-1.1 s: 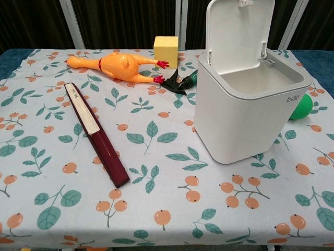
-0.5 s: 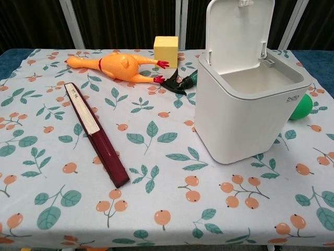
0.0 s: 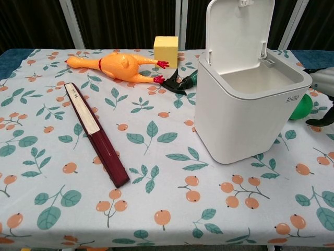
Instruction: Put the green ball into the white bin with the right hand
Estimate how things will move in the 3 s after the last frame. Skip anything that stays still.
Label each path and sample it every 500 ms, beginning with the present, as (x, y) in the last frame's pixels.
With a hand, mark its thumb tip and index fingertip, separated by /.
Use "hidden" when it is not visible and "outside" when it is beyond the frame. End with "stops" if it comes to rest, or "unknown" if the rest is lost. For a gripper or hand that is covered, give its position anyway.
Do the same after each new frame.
green ball: (299, 106) (299, 106) (304, 102) (317, 58) (303, 40) (267, 67) hidden
right robot hand: (306, 122)/(293, 85) (296, 124)/(287, 98) (301, 117)/(291, 93) (315, 79)/(293, 51) (307, 62)/(278, 20) (289, 70)/(258, 1) outside

